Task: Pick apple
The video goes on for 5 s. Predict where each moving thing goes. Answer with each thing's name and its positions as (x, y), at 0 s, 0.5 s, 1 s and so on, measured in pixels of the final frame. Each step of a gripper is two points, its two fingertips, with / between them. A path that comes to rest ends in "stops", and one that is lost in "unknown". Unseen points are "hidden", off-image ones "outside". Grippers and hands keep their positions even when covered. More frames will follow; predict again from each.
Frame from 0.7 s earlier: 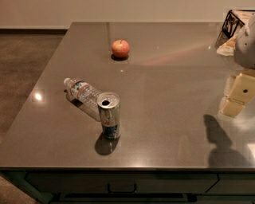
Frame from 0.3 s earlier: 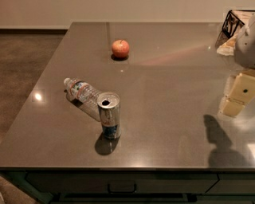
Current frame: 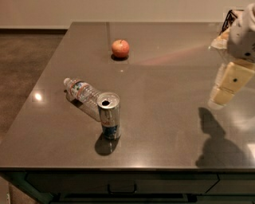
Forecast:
robot gripper: (214, 108)/(212, 97) (191, 88)/(190, 79) (172, 76)/(172, 68) (156, 68)/(157, 60) (144, 60)/(146, 53) (133, 55)/(136, 49) (126, 54)/(129, 47) (120, 53)/(124, 46) (116, 54)/(119, 45) (111, 55)/(115, 46) (112, 56)/(114, 49)

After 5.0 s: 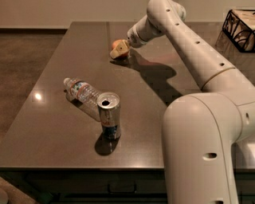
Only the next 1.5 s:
red apple: (121, 49) (122, 48) (126, 44) (129, 40)
robot gripper: (112, 56)/(114, 49) (114, 54)/(116, 48) (118, 50)/(120, 44) (122, 46)/(123, 40)

